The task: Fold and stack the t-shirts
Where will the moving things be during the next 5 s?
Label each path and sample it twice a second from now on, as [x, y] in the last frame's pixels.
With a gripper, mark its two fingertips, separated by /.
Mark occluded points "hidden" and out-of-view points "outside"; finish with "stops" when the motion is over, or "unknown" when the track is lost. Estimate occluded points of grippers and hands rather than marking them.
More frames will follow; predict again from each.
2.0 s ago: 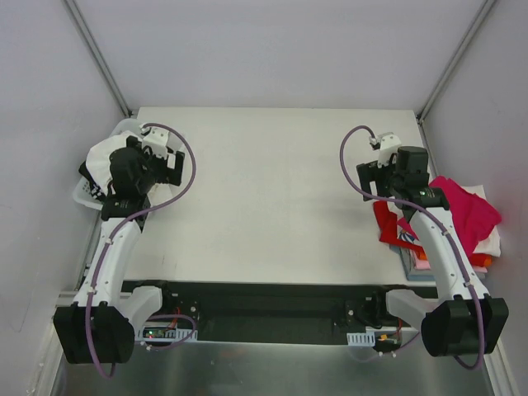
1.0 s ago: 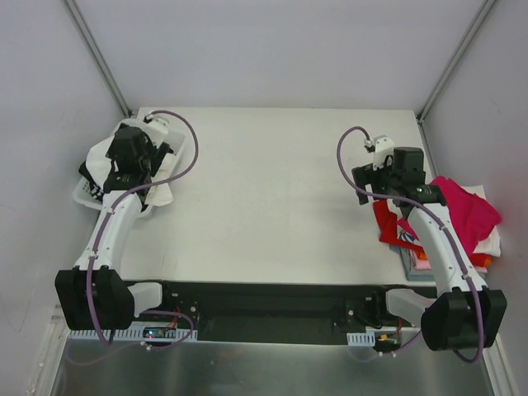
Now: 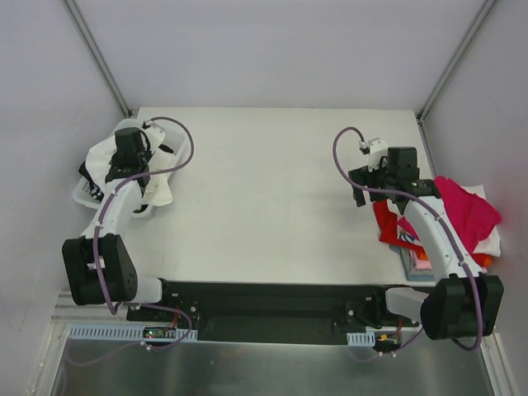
white t-shirt: [134, 167] [150, 164] [171, 106] [182, 119] [214, 109] [257, 136] [261, 183] [262, 195] stops
robot's left gripper: [118, 158]/[127, 163] [137, 142]/[138, 142] [125, 37]/[127, 37] [168, 69]/[169, 69] [183, 21]/[185, 21] [255, 66]/[256, 66] [212, 111]/[237, 130] [238, 158]/[254, 183] [232, 212]/[243, 235] [237, 201]/[248, 223] [247, 204]/[257, 224]

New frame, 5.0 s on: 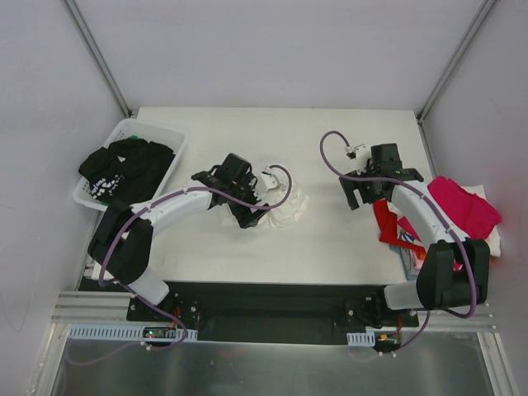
white t-shirt: [262, 195] [262, 195] [262, 195] [258, 180] [246, 154] [238, 147] [231, 147] [224, 148] [219, 134] [215, 120] [219, 129]
robot's left gripper: [247, 203]/[257, 224] [248, 206]/[257, 225] [253, 212]/[253, 213] [248, 130]/[249, 131] [220, 71]/[221, 72] [188, 17]/[189, 17] [178, 27]/[179, 28] [189, 19]/[191, 20] outside outside outside

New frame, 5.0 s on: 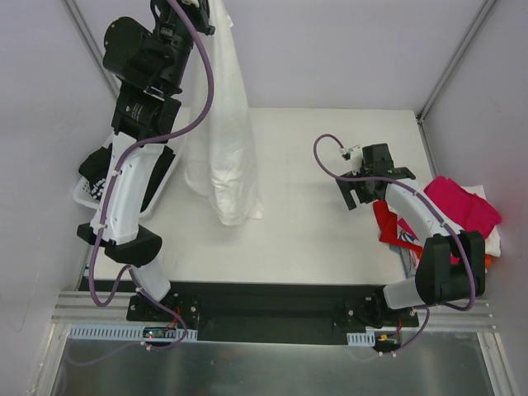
white t-shirt: [219, 130] [254, 116] [270, 131] [268, 144] [244, 149] [230, 153] stops
robot's left gripper: outside outside [260, 13]/[261, 14] [243, 15]/[245, 16] [190, 11]/[191, 12] [206, 58]/[207, 58] [201, 65]/[202, 66] [195, 76]/[196, 76] [197, 85]/[198, 86] [198, 92]/[199, 92] [198, 94]/[199, 94]
robot's right gripper: [349, 204]/[374, 192] [349, 204]/[374, 193] [349, 204]/[373, 193] [349, 205]/[373, 193] [328, 205]/[350, 189] [295, 179]/[312, 162] [273, 194]/[284, 176] [267, 193]/[276, 176] [262, 193]/[270, 177] [261, 195]/[268, 181] [262, 196]/[268, 185]

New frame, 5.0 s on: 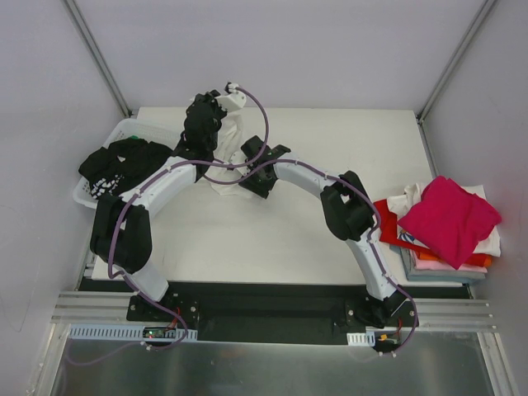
white t-shirt: [230, 157] [230, 157] [234, 160] [245, 166] [261, 171] [273, 172] [264, 159] [267, 154] [270, 149] [275, 146] [283, 148]
robot's left gripper: [199, 94]/[199, 95] [199, 100]/[200, 101] [198, 103]/[199, 104] [200, 109]/[201, 109] [204, 115]/[205, 116] [216, 92]/[216, 93] [197, 38]/[198, 39] [195, 32]/[196, 33] [194, 19]/[195, 20] [199, 50]/[199, 51] [195, 64]/[196, 65]
robot's right gripper: [262, 196]/[267, 185] [264, 189]/[266, 186] [279, 191]/[279, 191] [313, 190]/[313, 190] [337, 182]/[337, 182] [351, 180]/[351, 180] [354, 188]/[354, 188] [356, 188]/[356, 188] [365, 186]/[365, 186] [380, 169]/[380, 169] [384, 148]/[384, 148]

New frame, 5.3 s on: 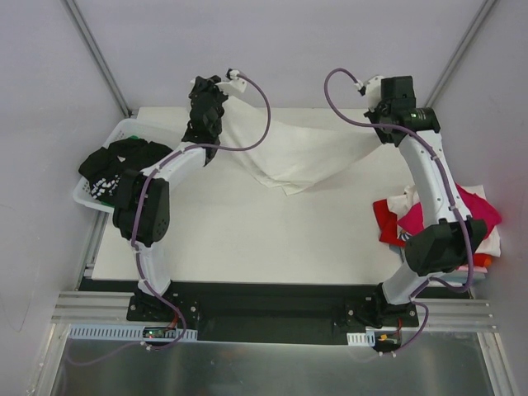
white t-shirt: [289, 149] [298, 149] [300, 145] [301, 141] [295, 140] [292, 140] [295, 140] [282, 143] [295, 170] [308, 182] [312, 183]
robot's left gripper: [197, 76]/[198, 77] [207, 84]/[207, 85] [204, 74]/[205, 75] [189, 70]/[190, 71] [163, 52]/[164, 53] [168, 57]/[169, 57] [167, 65]/[168, 66] [111, 65]/[112, 65] [169, 87]/[170, 87] [189, 114]/[211, 134] [260, 170]/[271, 200]
robot's right gripper: [390, 133]/[390, 133] [400, 115]/[400, 115] [412, 108]/[412, 108] [428, 98]/[428, 98] [454, 85]/[454, 85] [444, 96]/[444, 96] [450, 103]/[450, 103] [496, 122]/[496, 122] [463, 124]/[463, 124] [417, 142]/[417, 142] [396, 146]/[396, 146]

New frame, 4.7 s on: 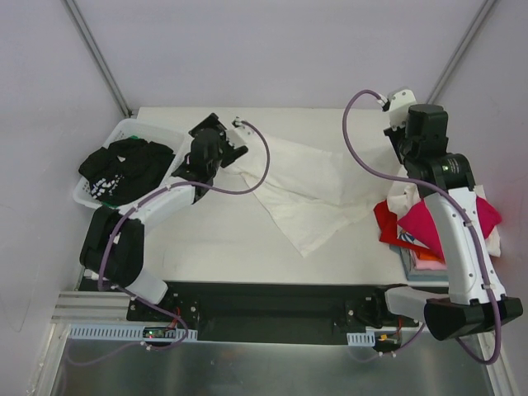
robot's left gripper: [205, 123]/[226, 144] [270, 204]/[274, 236] [279, 225]/[280, 254] [296, 231]/[296, 259] [307, 234]/[307, 261] [308, 236]/[309, 262] [311, 238]/[312, 259] [308, 247]/[308, 252] [285, 234]/[285, 235] [258, 164]/[258, 165] [205, 131]/[207, 132]
robot's right gripper: [410, 142]/[410, 142] [388, 155]/[388, 155] [386, 156]/[386, 156] [385, 156]/[385, 156] [384, 156]/[384, 156] [384, 156]/[384, 156] [385, 155]/[385, 155] [387, 155]/[387, 155] [390, 154]/[390, 154] [392, 159]/[392, 159] [413, 164]/[413, 164]

